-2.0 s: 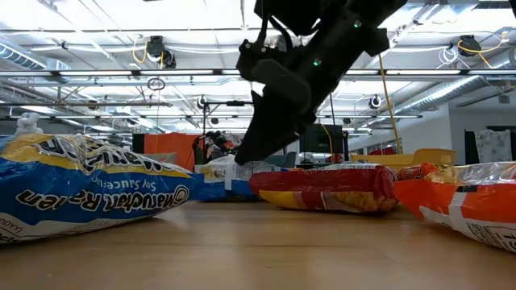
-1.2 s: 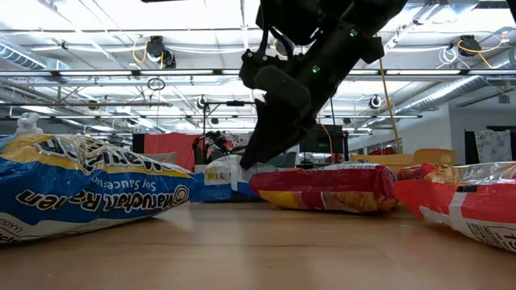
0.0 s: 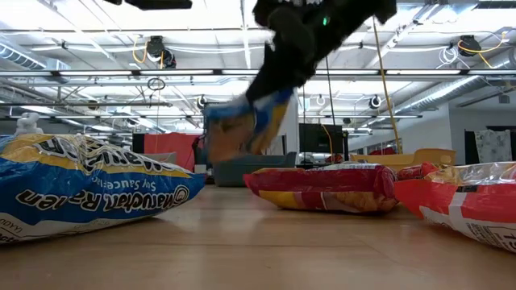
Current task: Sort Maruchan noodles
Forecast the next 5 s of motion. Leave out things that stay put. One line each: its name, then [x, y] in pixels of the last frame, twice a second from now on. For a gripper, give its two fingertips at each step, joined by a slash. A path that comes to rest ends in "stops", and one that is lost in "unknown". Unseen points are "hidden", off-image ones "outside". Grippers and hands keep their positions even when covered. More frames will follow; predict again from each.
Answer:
blue and yellow ramen packet: [247, 126] [264, 58] [271, 32] [285, 55] [322, 75] [359, 95] [394, 118] [410, 142] [404, 154] stops
robot's left gripper: [192, 6]/outside [171, 28]/[157, 2] [144, 46]/[123, 5] [143, 48]/[122, 14] [160, 56]/[149, 36] [159, 56]/[149, 36] [159, 57]/[150, 35] [159, 57]/[150, 35] [159, 57]/[149, 36] [162, 56]/[151, 39] [167, 62]/[159, 47]
robot's right gripper: [250, 97]/[250, 97] [273, 35]/[273, 35] [279, 12]/[279, 12] [289, 33]/[289, 33] [327, 52]/[327, 52] [361, 76]/[361, 76] [389, 97]/[389, 97] [407, 116]/[407, 116] [398, 131]/[402, 128] [380, 132]/[386, 121] [385, 138]/[382, 125]

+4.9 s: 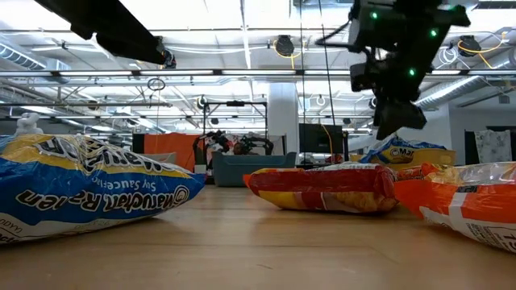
blue and yellow ramen packet: [404, 156] [404, 157] [393, 144] [382, 131] [386, 116] [397, 116] [420, 133] [415, 142] [406, 148] [405, 150] [400, 155]
robot's left gripper: [167, 62]/[159, 47] [168, 60]/[160, 46] [169, 58]/[161, 43] [168, 59]/[160, 44] [161, 55]/[148, 33] [153, 52]/[136, 21] [148, 49]/[131, 12] [157, 43]/[142, 7] stops
robot's right gripper: [382, 134]/[379, 122] [396, 154]/[392, 138] [387, 151]/[386, 146] [374, 111]/[374, 111] [383, 87]/[383, 87] [391, 86]/[391, 86] [417, 111]/[417, 111] [407, 117]/[411, 113] [374, 127]/[385, 124] [376, 122]/[388, 116] [387, 136]/[402, 125]

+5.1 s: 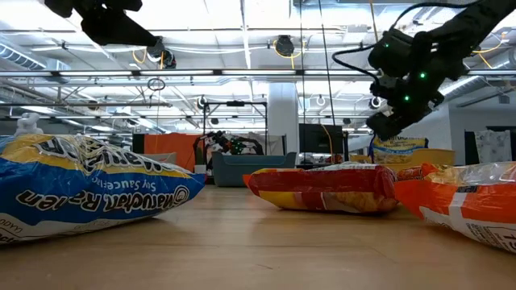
robot's left gripper: [158, 42]/[142, 7] [158, 42]/[142, 7] [160, 44]/[146, 10] [160, 44]/[146, 10] [160, 44]/[146, 11] [159, 45]/[146, 11] [160, 44]/[146, 11] [159, 45]/[146, 11] [164, 48]/[154, 17] stops
robot's right gripper: [385, 136]/[402, 126] [378, 133]/[396, 126] [379, 142]/[398, 138] [388, 143]/[393, 142] [386, 139]/[392, 138] [403, 142]/[421, 138] [405, 140]/[431, 137] [407, 146]/[433, 141] [410, 150]/[430, 147] [413, 143]/[420, 142] [402, 116]/[402, 116]

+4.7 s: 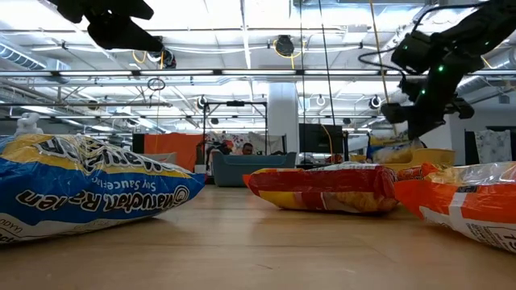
blue and yellow ramen packet: [396, 153] [401, 151] [404, 153] [407, 157] [401, 152] [405, 158] stops
robot's left gripper: [163, 48]/[153, 16] [163, 48]/[153, 16] [167, 46]/[158, 16] [174, 46]/[166, 18] [174, 47]/[167, 17] [174, 47]/[167, 17] [181, 41]/[175, 12] [180, 44]/[172, 13] stops
robot's right gripper: [413, 134]/[415, 134] [401, 115]/[401, 115] [408, 130]/[408, 130] [424, 136]/[424, 136] [412, 126]/[417, 127] [394, 121]/[405, 123] [374, 139]/[385, 140] [373, 146]/[384, 144] [372, 149]/[388, 144] [378, 151]/[389, 148] [384, 151]/[387, 150]

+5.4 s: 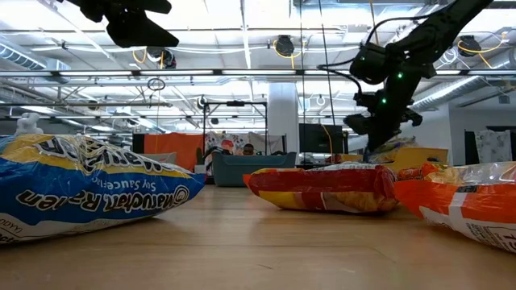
blue and yellow ramen packet: [394, 155] [378, 150] [384, 154] stops
robot's left gripper: [179, 43]/[171, 10] [176, 47]/[167, 15] [174, 45]/[163, 9] [175, 44]/[163, 11] [178, 36]/outside [170, 29]/outside [165, 34]/outside [183, 30]/outside [208, 38]/[198, 8] [212, 44]/[205, 17] [209, 44]/[199, 16]
robot's right gripper: [374, 148]/[374, 148] [366, 131]/[366, 131] [371, 135]/[371, 135] [355, 107]/[361, 109] [339, 65]/[344, 71] [337, 39]/[341, 49] [312, 6]/[316, 20] [299, 1]/[303, 14] [294, 53]/[300, 58] [310, 114]/[311, 113] [326, 143]/[328, 137]

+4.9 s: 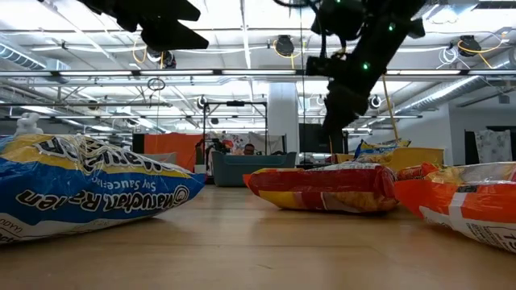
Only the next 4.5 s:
orange ramen packet: [295, 184] [295, 184] [295, 184] [295, 184] [295, 184] [291, 183] [281, 174] [283, 142] [282, 84] [274, 18]
robot's left gripper: [209, 44]/[199, 17] [209, 43]/[199, 16] [210, 43]/[200, 17] [211, 44]/[201, 19] [212, 43]/[205, 17] [213, 42]/[205, 16] [212, 52]/[208, 30] [204, 77]/[207, 57] [208, 82]/[202, 52] [225, 19]/outside
robot's right gripper: [323, 138]/[325, 133] [342, 162]/[344, 156] [347, 176]/[348, 168] [348, 184]/[348, 176] [341, 181]/[341, 175] [336, 177]/[336, 175] [321, 154]/[321, 154] [309, 104]/[309, 104] [305, 47]/[305, 47] outside

